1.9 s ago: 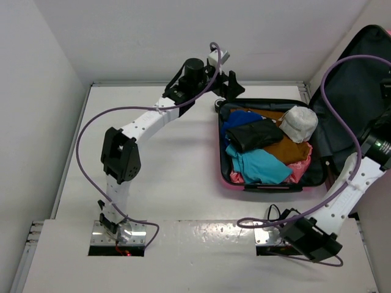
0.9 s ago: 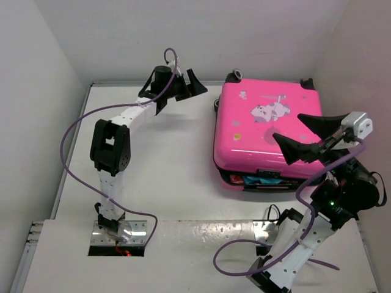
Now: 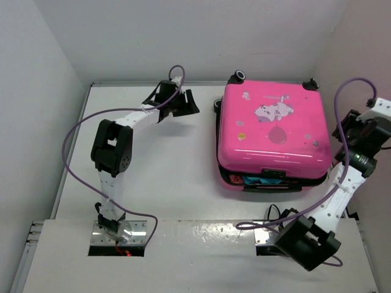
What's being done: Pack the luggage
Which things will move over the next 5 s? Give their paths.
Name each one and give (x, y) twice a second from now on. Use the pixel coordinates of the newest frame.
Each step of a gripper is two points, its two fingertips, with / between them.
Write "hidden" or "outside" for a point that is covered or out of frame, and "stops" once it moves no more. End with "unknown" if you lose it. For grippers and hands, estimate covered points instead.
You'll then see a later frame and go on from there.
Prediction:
pink hard-shell suitcase: (272, 133) (267, 132) (235, 122) (206, 114) (197, 114) (197, 114) (197, 114) (197, 114) (197, 114) (195, 112) (191, 108)
robot's left gripper: (189, 112)/(199, 110) (189, 127)/(196, 127) (171, 116)/(182, 112) (108, 102)/(123, 91) (110, 136)/(125, 126) (108, 134)/(125, 125) (108, 133)/(126, 125) (115, 130)/(132, 123) (115, 128)/(132, 121) stops
robot's right gripper: (339, 123)/(348, 126) (327, 159)/(332, 160) (273, 153)/(277, 153) (225, 140)/(229, 137) (266, 128)/(281, 129) (261, 123)/(274, 122) (277, 116)/(293, 115) (264, 123)/(272, 104) (257, 121)/(260, 101) (256, 111)/(258, 97) (249, 99)/(255, 85)

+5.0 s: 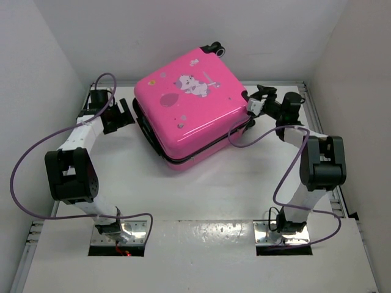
pink hard-shell suitcase: (191, 108) (191, 110) (193, 113) (197, 112) (197, 112) (197, 112) (197, 112) (197, 112) (196, 111) (193, 104) (190, 99)
robot's left gripper: (118, 129)/(135, 122) (121, 139)/(137, 131) (131, 148)/(145, 138) (136, 146)/(147, 136) (141, 143)/(150, 134) (148, 138)/(151, 134) (149, 136)/(151, 134) (149, 136)/(151, 134) (148, 136)/(150, 134) (136, 123)/(138, 122) (134, 106)/(136, 105)
robot's right gripper: (249, 99)/(255, 85) (250, 100)/(255, 88) (254, 112)/(261, 99) (276, 124)/(290, 110) (268, 144)/(277, 138) (240, 163)/(248, 158) (235, 150)/(244, 146) (234, 143)/(241, 140) (239, 139)/(239, 139) (244, 139)/(244, 139) (246, 120)/(246, 120)

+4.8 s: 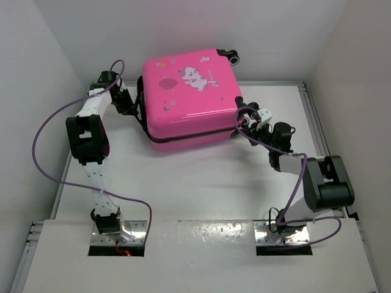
pink hard-shell suitcase: (191, 100) (189, 97) (186, 95) (185, 93) (171, 97) (160, 101) stops
robot's left gripper: (134, 114)/(136, 113) (134, 104)/(135, 103) (132, 98)/(133, 98) (120, 99)/(135, 97) (87, 72)/(105, 68) (88, 87)/(106, 81) (84, 91)/(101, 82) stops
robot's right gripper: (245, 130)/(245, 130) (245, 106)/(245, 106) (258, 77)/(258, 77) (246, 92)/(250, 90) (219, 100)/(222, 97) (186, 123)/(188, 115) (235, 56)/(251, 45) (224, 85)/(233, 73) (211, 97)/(219, 82) (213, 94)/(220, 81) (214, 89)/(219, 79)

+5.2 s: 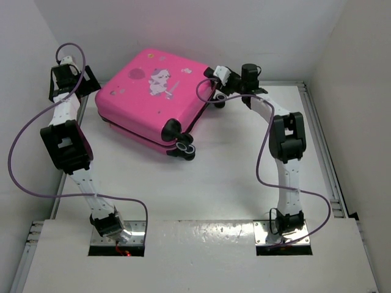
pink hard-shell suitcase: (156, 103) (164, 118) (171, 127) (171, 124) (171, 122) (172, 120) stops
robot's left gripper: (83, 92)/(100, 84) (97, 96)/(115, 92) (126, 90)/(142, 94) (130, 88)/(144, 92) (124, 75)/(132, 73) (128, 78)/(139, 76) (126, 88)/(139, 85) (123, 93)/(137, 89) (108, 90)/(122, 84) (98, 99)/(115, 96) (99, 118)/(115, 114)
robot's right gripper: (216, 85)/(220, 77) (226, 107)/(229, 98) (235, 133)/(241, 123) (239, 117)/(246, 109) (225, 89)/(233, 81) (235, 98)/(242, 91) (237, 108)/(243, 101) (234, 110)/(247, 98) (236, 128)/(244, 122) (215, 173)/(218, 168) (199, 174)/(202, 169)

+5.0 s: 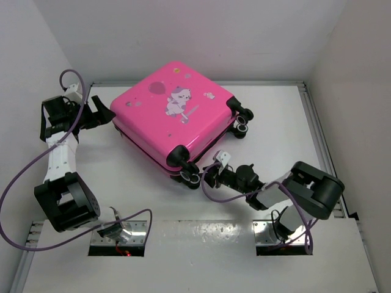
pink hard-shell suitcase: (175, 120) (175, 120) (175, 120) (175, 120) (175, 120) (179, 118) (172, 116) (148, 115) (170, 101) stops
robot's left gripper: (98, 118)/(115, 114) (97, 118)/(114, 114) (99, 122)/(116, 118) (98, 123)/(114, 118) (98, 124)/(115, 119) (97, 128)/(114, 122) (101, 121)/(121, 118) (100, 159)/(117, 148) (105, 122)/(122, 114) (115, 120)/(134, 119) (126, 133)/(141, 132)
robot's right gripper: (199, 174)/(202, 170) (192, 172)/(197, 166) (190, 169)/(194, 164) (191, 167)/(193, 165) (192, 165)/(192, 165) (231, 124)/(231, 124) (226, 123)/(226, 123) (186, 137)/(186, 137) (181, 137)/(181, 137) (181, 136)/(181, 136) (187, 135)/(187, 135)

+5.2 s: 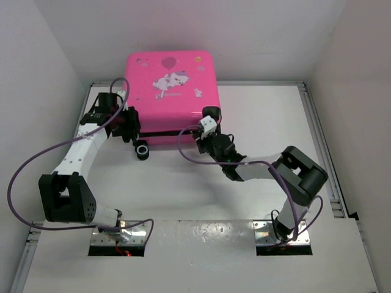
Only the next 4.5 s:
robot's left gripper: (128, 133)/(139, 131) (129, 130)/(138, 127) (121, 123)/(131, 121) (118, 120)/(128, 119) stops
robot's right gripper: (195, 134)/(195, 134) (216, 131)/(216, 131) (242, 117)/(242, 117) (227, 107)/(233, 105) (205, 134)/(213, 130) (202, 132)/(208, 129) (207, 131)/(207, 130) (210, 125)/(215, 122) (210, 124)/(211, 123) (213, 119)/(213, 119)

